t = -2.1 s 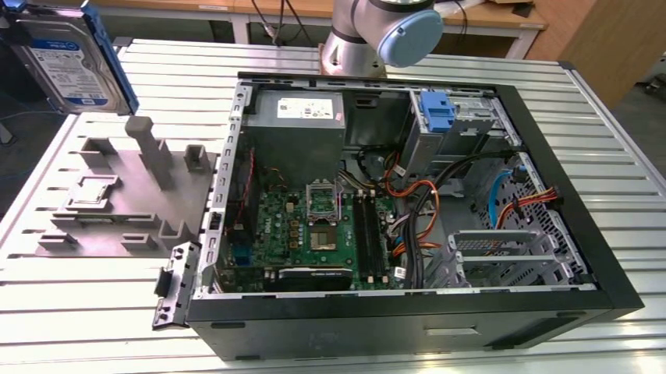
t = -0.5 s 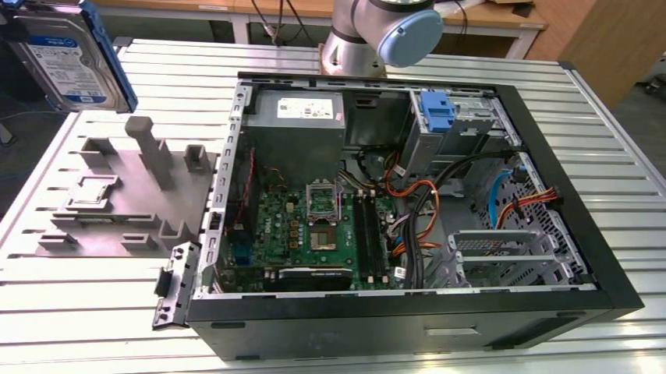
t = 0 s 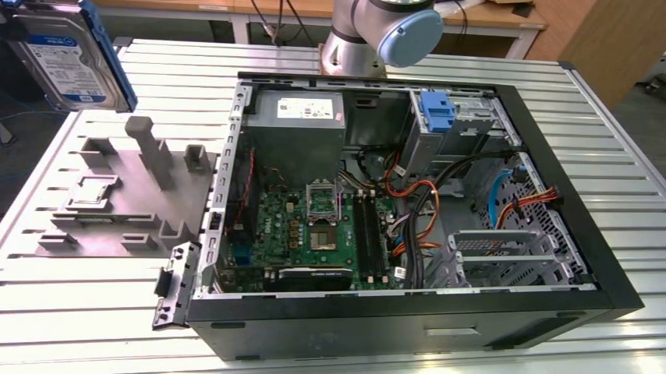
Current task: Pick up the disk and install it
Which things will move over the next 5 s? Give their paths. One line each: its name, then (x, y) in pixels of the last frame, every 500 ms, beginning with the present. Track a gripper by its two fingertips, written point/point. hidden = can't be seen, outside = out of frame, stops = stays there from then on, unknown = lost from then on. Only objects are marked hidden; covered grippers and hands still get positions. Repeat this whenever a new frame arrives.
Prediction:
hard disk in blue caddy: (70, 57) (69, 56) (69, 56) (68, 55) (67, 54) (66, 52) (65, 50) (64, 48) stops
gripper: (31, 31)/(20, 44) (31, 30)/(19, 43) (30, 29)/(19, 42) (29, 28)/(18, 40) (28, 26)/(16, 38) (27, 24)/(15, 37) (26, 22)/(14, 35) (24, 20)/(12, 33) (22, 16)/(10, 29) stops

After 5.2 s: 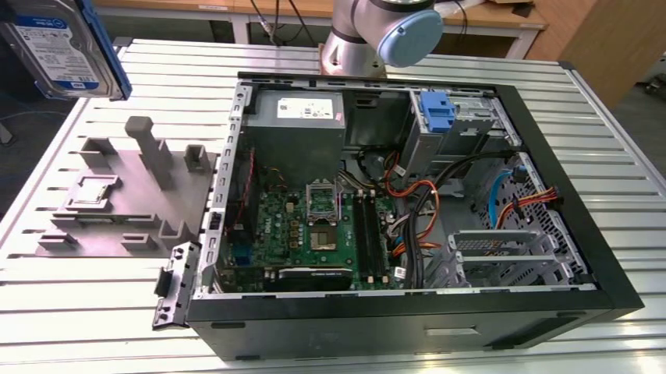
hard disk in blue caddy: (61, 44) (61, 43) (60, 42) (59, 41) (59, 39) (58, 38) (58, 37) (58, 37) (56, 34) stops
gripper: (20, 13)/(7, 25) (19, 13)/(7, 25) (19, 12)/(6, 24) (18, 10)/(6, 23) (17, 9)/(4, 21) (16, 8)/(4, 20) (16, 7)/(3, 19) (15, 6)/(2, 18) (14, 4)/(1, 16) outside outside

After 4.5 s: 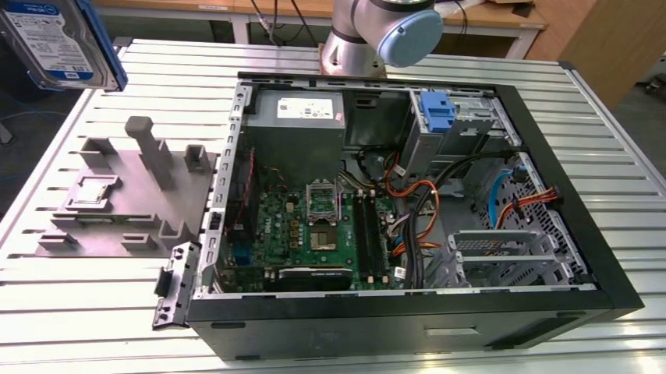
hard disk in blue caddy: (55, 31) (54, 30) (54, 28) (53, 27) (52, 25) (51, 24) (51, 23) stops

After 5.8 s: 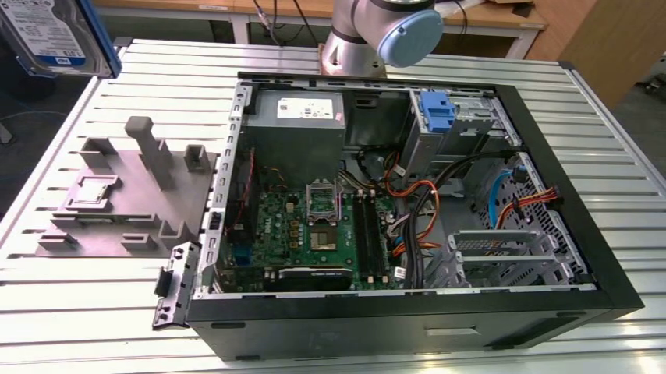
hard disk in blue caddy: (48, 16) (44, 14) (41, 12) stops

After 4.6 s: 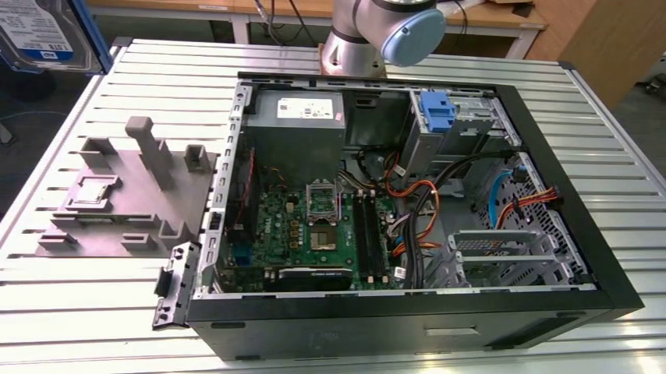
hard disk in blue caddy: (35, 11) (37, 11) (38, 11) (40, 11) (41, 11) (43, 11) (45, 11) stops

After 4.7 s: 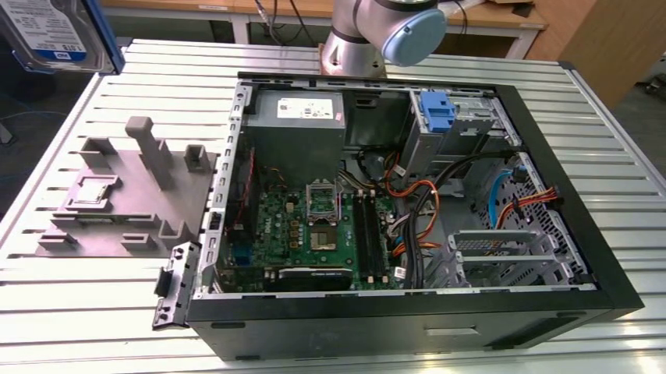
hard disk in blue caddy: (49, 11) (50, 11) (50, 11) (50, 12) (49, 15) (54, 16) (61, 17) (61, 15) (62, 14) (65, 12) (69, 13)

